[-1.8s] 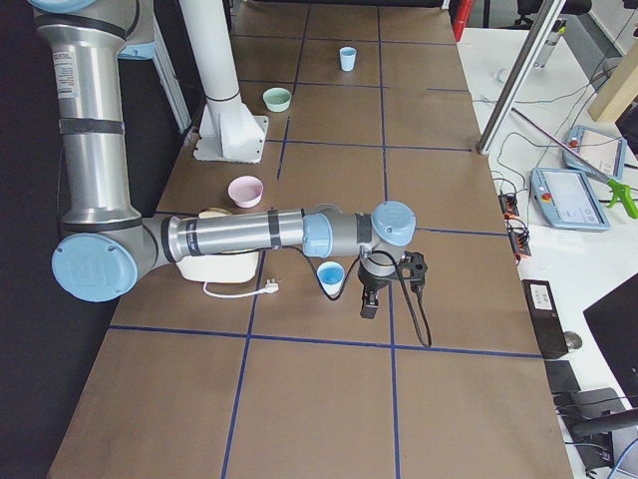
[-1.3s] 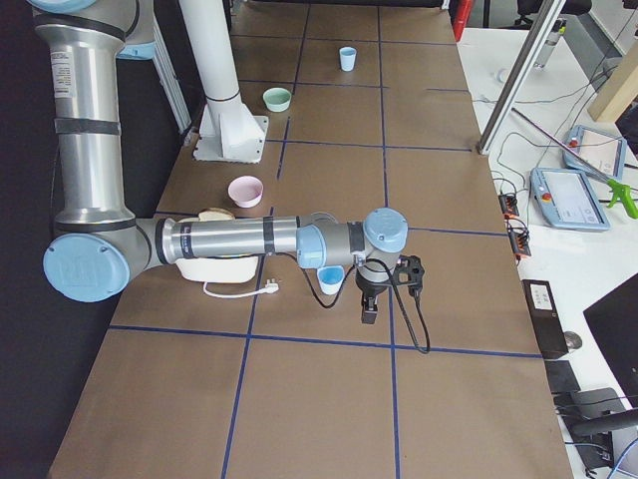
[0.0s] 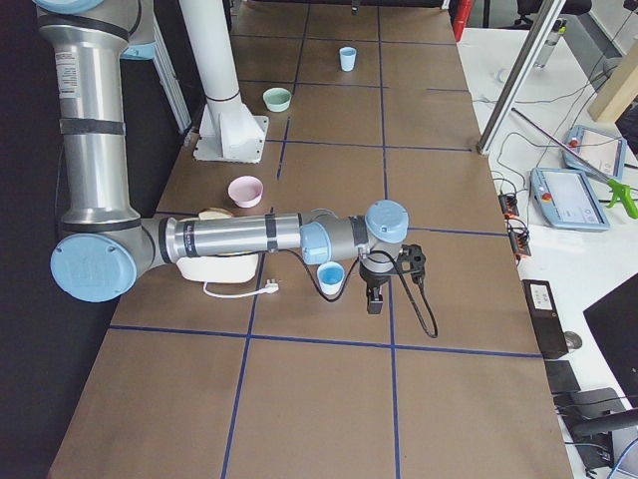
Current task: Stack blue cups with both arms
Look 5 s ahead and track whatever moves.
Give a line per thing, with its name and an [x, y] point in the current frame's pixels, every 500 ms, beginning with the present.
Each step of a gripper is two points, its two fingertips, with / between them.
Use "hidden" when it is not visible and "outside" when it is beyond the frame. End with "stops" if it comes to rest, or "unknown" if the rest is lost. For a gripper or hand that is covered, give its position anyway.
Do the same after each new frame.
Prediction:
light blue cup: [348, 59] [348, 59] [348, 59] [348, 63] [346, 84] [345, 104] [343, 122] [340, 133] stops
robot's left gripper: [344, 15]/[341, 23] [343, 36]/[341, 44] [337, 46]/[335, 54] [333, 53]/[331, 61] [341, 66]/[341, 67] [339, 98]/[340, 98] [334, 126]/[334, 127] [332, 131]/[332, 131] [329, 131]/[330, 134] [338, 107]/[341, 115] [348, 90]/[353, 97]
robot's right gripper: [369, 277]/[371, 308] [369, 275]/[372, 306] [369, 274]/[371, 306] [368, 275]/[371, 306] [368, 273]/[371, 304] [368, 272]/[371, 303] [367, 270]/[370, 301] [367, 268]/[369, 300] [367, 268]/[371, 299] [361, 271]/[364, 303] [337, 265]/[337, 295]

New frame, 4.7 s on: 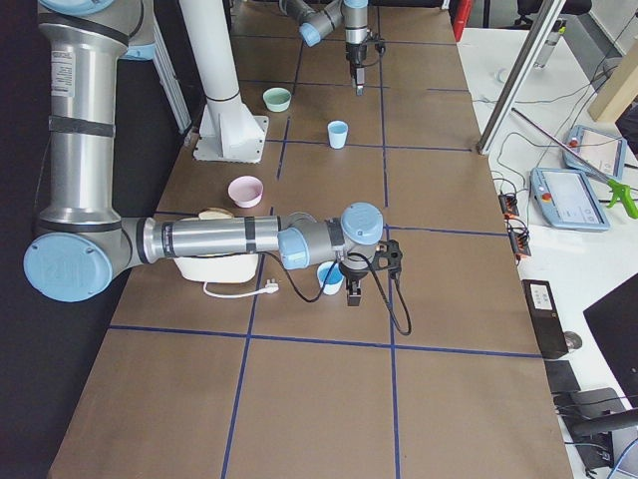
light blue cup: [331, 277] [331, 277] [331, 277] [332, 274] [335, 256] [339, 207] [342, 158] [346, 111] [345, 114] [343, 116] [340, 119]
robot's left gripper: [345, 95]/[350, 103] [348, 89]/[353, 96] [347, 90]/[353, 97] [347, 90]/[352, 97] [347, 89]/[352, 96] [343, 78]/[347, 84] stops
robot's right gripper: [350, 269]/[352, 300] [332, 264]/[331, 294] [328, 271]/[327, 299] [331, 282]/[330, 302] [335, 259]/[335, 260] [345, 155]/[345, 156] [346, 113]/[346, 114] [342, 116]/[342, 117] [341, 119]/[341, 120] [338, 120]/[338, 121] [336, 122]/[336, 122]

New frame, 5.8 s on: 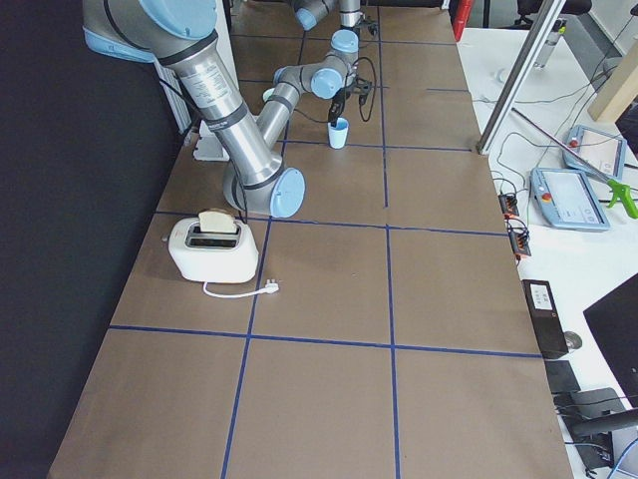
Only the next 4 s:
robot's left gripper: [340, 74]/[344, 82] [342, 72]/[345, 80] [352, 50]/[352, 59] [358, 21]/[356, 29] outside/[353, 7] outside/[353, 3] outside/[352, 4] stops
robot's right gripper: [339, 112]/[334, 126] [352, 112]/[344, 130] [366, 147]/[363, 166] [371, 187]/[373, 209] [369, 241]/[374, 268] [367, 289]/[372, 322] [365, 305]/[370, 340] stops

